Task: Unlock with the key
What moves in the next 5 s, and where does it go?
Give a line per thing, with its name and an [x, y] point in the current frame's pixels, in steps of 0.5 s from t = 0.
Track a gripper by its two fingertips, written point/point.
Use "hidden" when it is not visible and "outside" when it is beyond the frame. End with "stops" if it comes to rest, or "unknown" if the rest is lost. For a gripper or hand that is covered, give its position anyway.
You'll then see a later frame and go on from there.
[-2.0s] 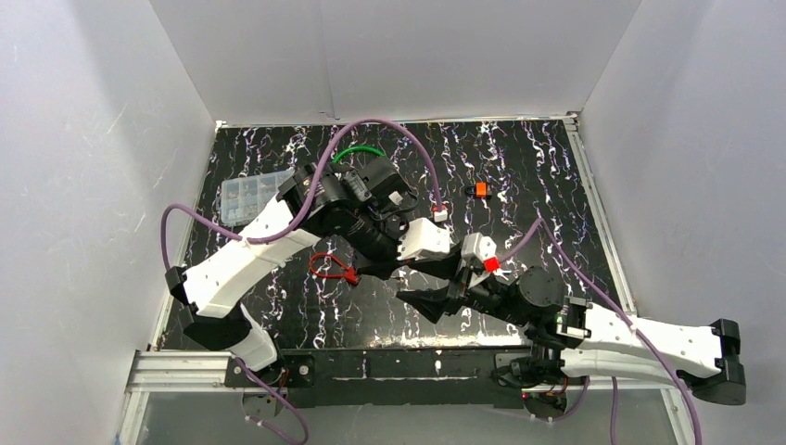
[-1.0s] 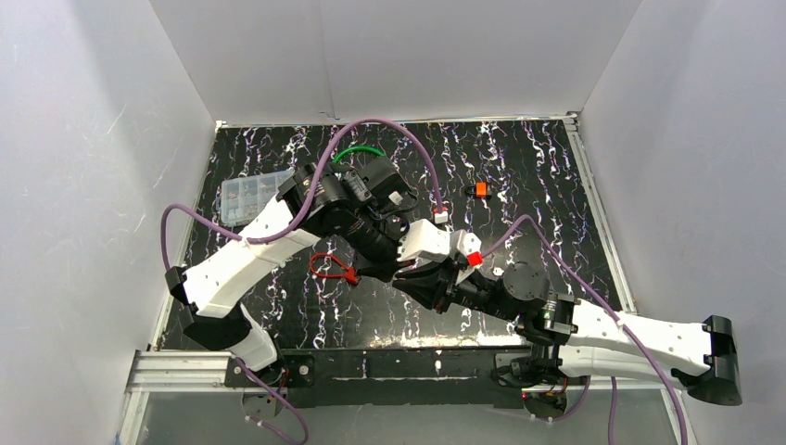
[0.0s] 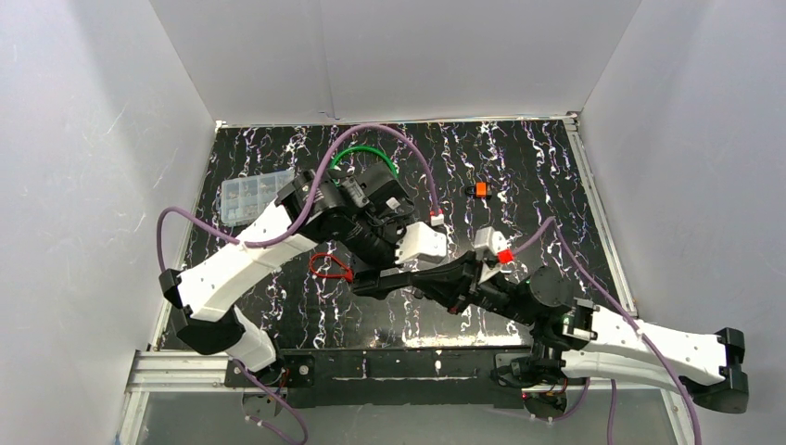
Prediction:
red cable padlock: [334, 268] [334, 268] [334, 268] [334, 268] [334, 268] [334, 268] [341, 259] [359, 238] [375, 228] [382, 232] [381, 251]
left gripper: [367, 296]/[409, 269] [354, 288]/[385, 264] [341, 280]/[361, 259] [328, 272]/[338, 254] [329, 274]/[339, 259] [331, 276]/[341, 263] [337, 267]/[345, 257] [355, 248]/[360, 241] [376, 241]/[377, 235] [383, 244]/[385, 238] [383, 261]/[386, 254]
right gripper: [407, 279]/[409, 274] [417, 279]/[420, 274] [428, 278]/[430, 273] [438, 278]/[441, 273] [439, 277]/[441, 272] [439, 276]/[442, 271] [441, 275]/[444, 270] [442, 274]/[445, 269] [430, 272]/[432, 267] [417, 266]/[419, 261] [424, 262]/[425, 257]

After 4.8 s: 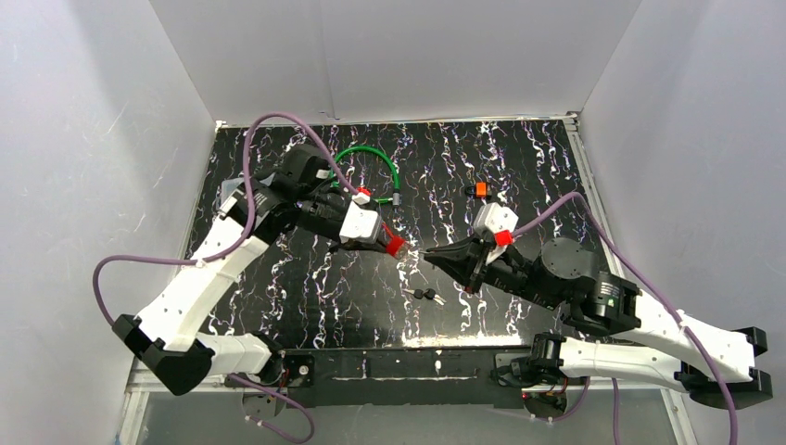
red cable padlock: [384, 240] [375, 267] [372, 269] [375, 275] [373, 276] stops
small silver key: [419, 253] [421, 268] [413, 275] [409, 275] [409, 275] [406, 276] [402, 277] stops
left gripper: [386, 251]/[388, 245] [378, 275]/[383, 269] [377, 278]/[382, 272] stops
right gripper: [424, 257]/[425, 252] [425, 270]/[426, 266] [415, 279]/[416, 274] [411, 278]/[413, 273] [411, 277]/[413, 272] [407, 278]/[409, 273] stops

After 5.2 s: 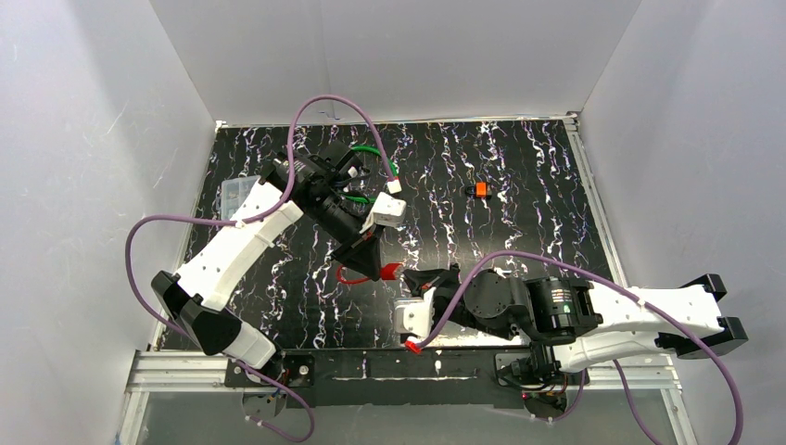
red cable padlock: [368, 273] [371, 274] [371, 274] [372, 273] [372, 270] [379, 275] [384, 264] [383, 262] [384, 261] [383, 265] [381, 270]
small silver key: [402, 272] [403, 272] [404, 273] [405, 273] [405, 275] [409, 289] [418, 275] [418, 274] [415, 273] hidden hidden
left gripper: [376, 280]/[381, 275] [377, 283]/[382, 278] [378, 283]/[383, 278] [378, 282]/[384, 277] [379, 278]/[386, 273] [382, 279]/[388, 274] [388, 268]/[392, 263] [387, 267]/[391, 262] [388, 266]/[392, 261] [381, 275]/[387, 254] [371, 287]/[382, 247]
right gripper: [403, 275]/[404, 270] [404, 273]/[405, 268] [405, 275]/[407, 270] [405, 275]/[407, 269] [404, 277]/[405, 270] [407, 299]/[407, 263] [418, 311]/[424, 272] [427, 302]/[440, 262] [392, 291]/[404, 254] [390, 287]/[399, 264] [393, 286]/[399, 273]

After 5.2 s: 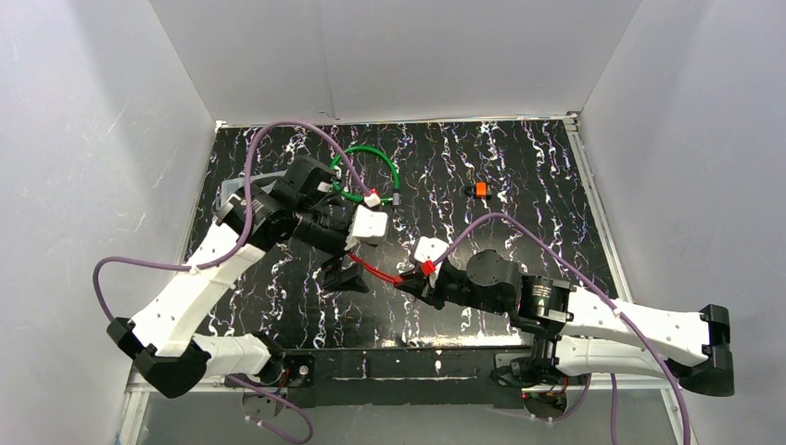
red cable padlock: [381, 272] [381, 272] [377, 268] [375, 268] [373, 267] [373, 265] [373, 263] [373, 261] stops
left gripper: [367, 291]/[379, 243] [370, 299]/[384, 262] [378, 291]/[391, 266] [380, 284]/[386, 271] [381, 281]/[385, 270] [382, 280]/[386, 268] [382, 278]/[386, 267] [382, 276]/[386, 265] stops
right gripper: [394, 285]/[399, 277] [387, 282]/[392, 273] [381, 279]/[386, 269] [390, 280]/[397, 256] [406, 280]/[413, 255] [408, 279]/[411, 264] [404, 277]/[407, 269] [402, 280]/[408, 264] [402, 275]/[405, 267] [404, 277]/[407, 267] [407, 280]/[411, 267]

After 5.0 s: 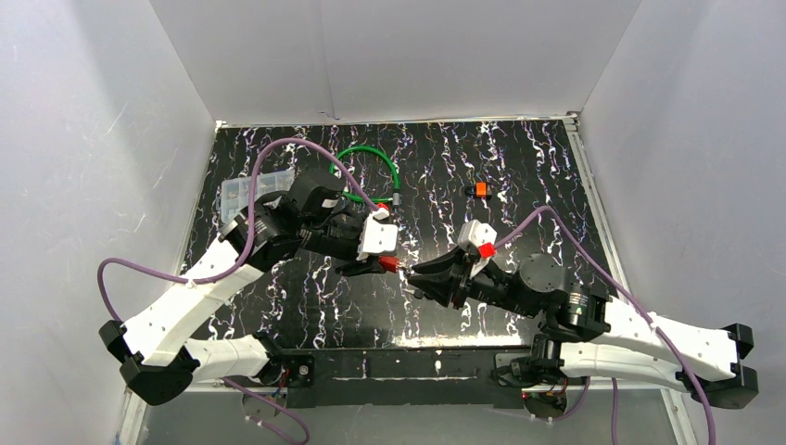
red cable padlock: [375, 257] [374, 258] [373, 258] [373, 258] [372, 258] [349, 268] [319, 280] [319, 280] [319, 280] [320, 279] [335, 259]
small silver key: [403, 268] [402, 269] [402, 270] hidden hidden hidden [334, 305] [334, 305] [334, 305] [336, 305] [356, 280]
left gripper: [383, 272]/[387, 261] [383, 272]/[387, 261] [384, 271]/[387, 260] [385, 270]/[388, 259] [386, 269]/[389, 258] [387, 268]/[393, 245] [389, 267]/[397, 230] [342, 295]/[358, 266] [313, 306]/[333, 284] [319, 299]/[331, 285] [340, 277]/[346, 269]
right gripper: [407, 280]/[411, 267] [402, 277]/[405, 269] [397, 275]/[400, 270] [392, 273]/[395, 268] [387, 272]/[391, 266] [391, 280]/[401, 263] [395, 291]/[413, 261] [414, 290]/[434, 264] [427, 288]/[447, 266] [427, 287]/[446, 266] [417, 278]/[439, 259]

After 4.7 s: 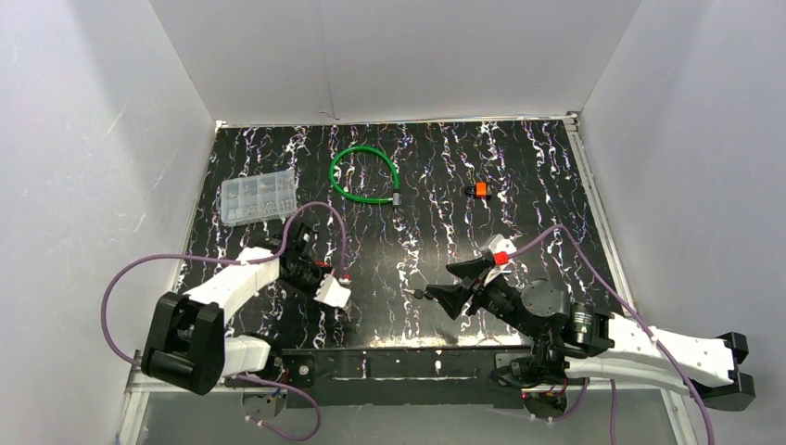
red cable padlock: [322, 278] [347, 243] hidden [357, 232] [357, 231] [357, 234] [373, 234] [380, 218] [382, 222] stops
small silver key: [338, 306] [373, 258] hidden [378, 247] [378, 246] [378, 250] [392, 255] [406, 247] [409, 253] stops
left gripper: [324, 299]/[333, 289] [354, 259]/[357, 251] [357, 251]/[362, 242] [357, 248]/[363, 240] [358, 243]/[364, 235] [357, 244]/[364, 236] [372, 244]/[377, 236] [380, 232]/[381, 225] [381, 237]/[382, 230] [382, 242]/[383, 235] [376, 268]/[383, 215]
right gripper: [426, 286]/[446, 267] [409, 271]/[433, 252] [416, 269]/[442, 250] [422, 268]/[448, 250] [423, 270]/[448, 251] [427, 269]/[452, 251] [427, 263]/[453, 247] [420, 249]/[442, 238] [411, 249]/[425, 237] [403, 248]/[408, 236] [404, 246]/[407, 238]

